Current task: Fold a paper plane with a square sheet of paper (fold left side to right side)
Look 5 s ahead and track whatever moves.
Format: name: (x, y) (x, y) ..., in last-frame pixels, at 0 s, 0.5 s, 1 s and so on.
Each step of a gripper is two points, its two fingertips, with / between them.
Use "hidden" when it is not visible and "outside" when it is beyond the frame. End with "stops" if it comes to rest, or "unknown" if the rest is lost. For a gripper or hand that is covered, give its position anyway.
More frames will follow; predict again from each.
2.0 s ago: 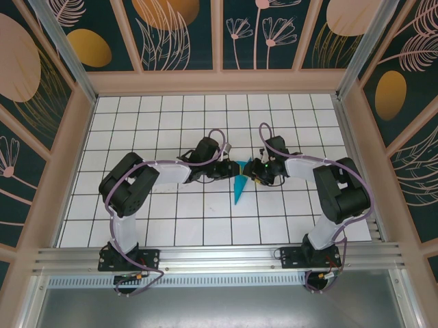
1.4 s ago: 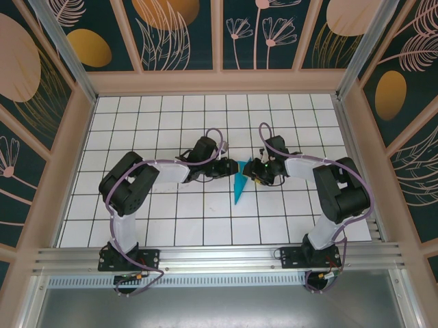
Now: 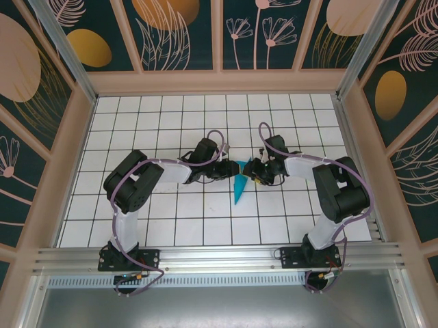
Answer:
robot's right gripper: (244, 175)/(252, 179) (244, 175)/(252, 179) (244, 175)/(252, 179) (242, 174)/(252, 179) (243, 177)/(250, 181) (237, 184)/(248, 186) (235, 187)/(242, 188) (237, 191)/(240, 191) stops

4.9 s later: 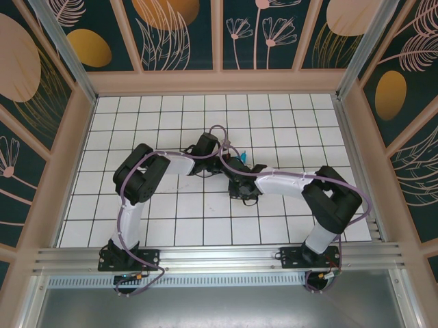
robot's right gripper: (236, 193)/(241, 193) (244, 173)/(252, 176) (245, 174)/(248, 176) (239, 176)/(242, 177) (235, 179)/(238, 181) (235, 179)/(237, 181) (235, 176)/(240, 178) (235, 184)/(242, 184) (239, 185)/(245, 185) stops

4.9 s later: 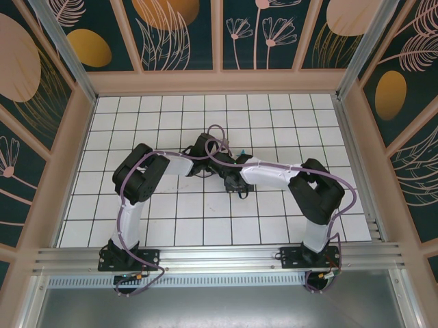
robot's right gripper: (239, 186)/(242, 186) (241, 187)/(243, 187) (241, 188)/(244, 187) (241, 190)/(244, 190) (243, 190)/(244, 190) (242, 193)/(245, 193) (244, 195)/(246, 195) (239, 191)/(248, 191) (245, 179)/(248, 181) (239, 182)/(241, 183) (238, 185)/(241, 186)

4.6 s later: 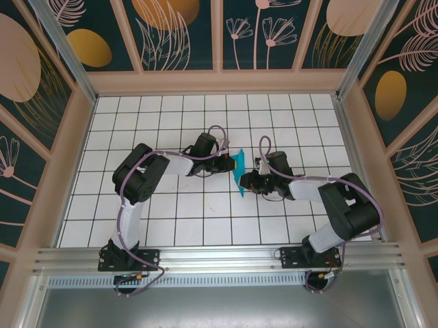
robot's right gripper: (239, 183)/(241, 184) (238, 185)/(241, 186) (239, 185)/(242, 187) (238, 188)/(240, 189) (238, 186)/(242, 187) (237, 181)/(240, 182) (240, 175)/(244, 177) (234, 176)/(237, 177) (230, 187)/(233, 189) (231, 190)/(234, 192) (231, 194)/(234, 195)

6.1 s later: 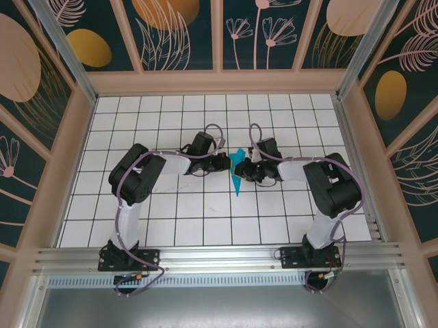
robot's left gripper: (230, 165)/(230, 165) (229, 164)/(231, 164) (221, 178)/(224, 177) (238, 186)/(239, 186) (240, 184)/(240, 184) (238, 188)/(238, 188) (238, 187)/(239, 187) stops
robot's right gripper: (234, 173)/(237, 174) (235, 174)/(237, 175) (235, 174)/(238, 175) (235, 174)/(237, 175) (235, 174)/(237, 175) (235, 174)/(237, 175) (235, 172)/(237, 174) (236, 171)/(238, 172) (235, 168)/(237, 169) (236, 164)/(238, 165) (236, 162)/(238, 163)

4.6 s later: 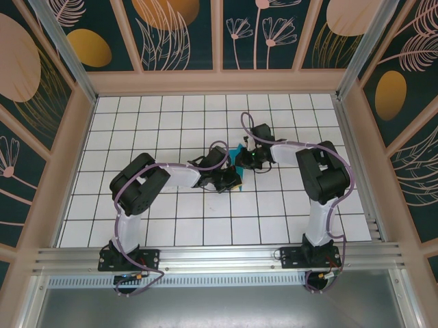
blue folded paper: (237, 163) (237, 163) (237, 162) (237, 161) (237, 160) (237, 160) (237, 160) (237, 156) stops
robot's left gripper: (240, 185)/(240, 185) (240, 184)/(240, 184) (240, 183)/(240, 183) (240, 183)/(240, 183) (240, 182)/(240, 182) (240, 182)/(240, 182) (240, 184)/(240, 184) (240, 190)/(241, 190) (224, 179)/(225, 179) (195, 150)/(207, 146) (186, 146)/(201, 142)
robot's right gripper: (236, 164)/(238, 164) (236, 160)/(238, 161) (237, 155)/(238, 155) (237, 147)/(239, 147) (237, 144)/(239, 144) (237, 144)/(239, 144) (237, 144)/(239, 144) (237, 141)/(239, 141) (238, 138)/(240, 139) (241, 122)/(253, 124) (236, 151)/(248, 152)

